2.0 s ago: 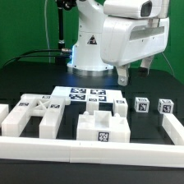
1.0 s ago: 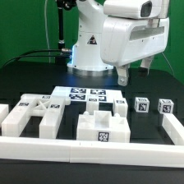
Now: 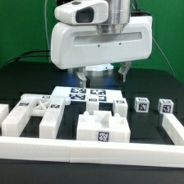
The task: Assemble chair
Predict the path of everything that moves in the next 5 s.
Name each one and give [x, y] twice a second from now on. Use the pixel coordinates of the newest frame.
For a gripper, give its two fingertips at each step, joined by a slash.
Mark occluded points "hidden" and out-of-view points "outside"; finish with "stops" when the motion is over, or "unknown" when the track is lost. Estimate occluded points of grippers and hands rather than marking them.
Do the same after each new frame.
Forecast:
white chair seat: [103, 129] [103, 129] [103, 129] [110, 129] [119, 130] [122, 130] [123, 131] [154, 139] stops
gripper: [87, 86]/[116, 82] [77, 100]/[110, 100] [76, 120]/[108, 120] [82, 126]/[106, 126] [93, 126]/[95, 126] [93, 126]/[95, 126] [101, 129]/[102, 129] [127, 137]/[128, 137] [123, 137]/[131, 137] [111, 137]/[143, 137] [110, 136]/[144, 137]

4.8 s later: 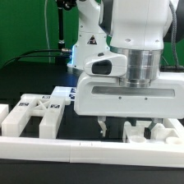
white chair leg: hidden [120, 107] [120, 107] [120, 107] [120, 107] [120, 107] [120, 107] [121, 107] [123, 107] [128, 99] [134, 89]
gripper: [110, 137]/[144, 137] [111, 120]/[146, 120] [113, 104]/[146, 105] [108, 101]/[139, 102] [107, 98]/[136, 98] [111, 101]/[138, 102] [110, 105]/[136, 107] [115, 107]/[131, 108] [118, 107]/[129, 108] [122, 97]/[134, 97] [127, 87]/[140, 87]

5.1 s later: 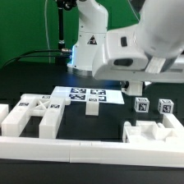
white chair leg: [134, 87] [154, 72] [162, 75] [170, 79] [177, 97] [177, 113] [177, 120] [177, 126] stops
gripper: [128, 86]/[140, 87] [151, 68]/[166, 67] [154, 71]/[168, 70] [166, 69]/[181, 69] [174, 85]/outside [171, 102]/outside [171, 109]/outside [171, 115]/outside [163, 115]/outside [161, 115]/outside [164, 111]/outside

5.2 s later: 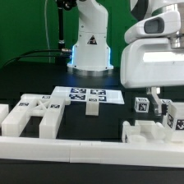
gripper: [166, 113]/outside [163, 115]/outside [172, 116]/outside [171, 116]/outside [171, 115]/outside [163, 114]/outside [162, 118]/outside [164, 125]/outside [172, 123]/outside [172, 121]/outside [171, 122]/[182, 127]

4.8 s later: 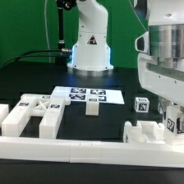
gripper: [171, 122]/[182, 127] [166, 120]/outside [165, 120]/outside [163, 123]/outside [172, 122]/outside [172, 120]/outside [169, 118]/outside [160, 119]/outside [163, 120]/outside [173, 121]/outside [171, 120]/outside

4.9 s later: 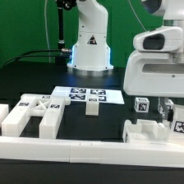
white chair leg: [179, 128] [178, 128] [177, 129] [177, 128] [173, 128] stops
gripper: [172, 120]/outside [171, 119]/outside [176, 119]/outside [179, 119]/[182, 125] [180, 117]/[182, 128] [182, 94]/outside [182, 97]/outside [154, 88]/[175, 94] [155, 87]/outside [115, 95]/[149, 94] [101, 97]/[135, 95]

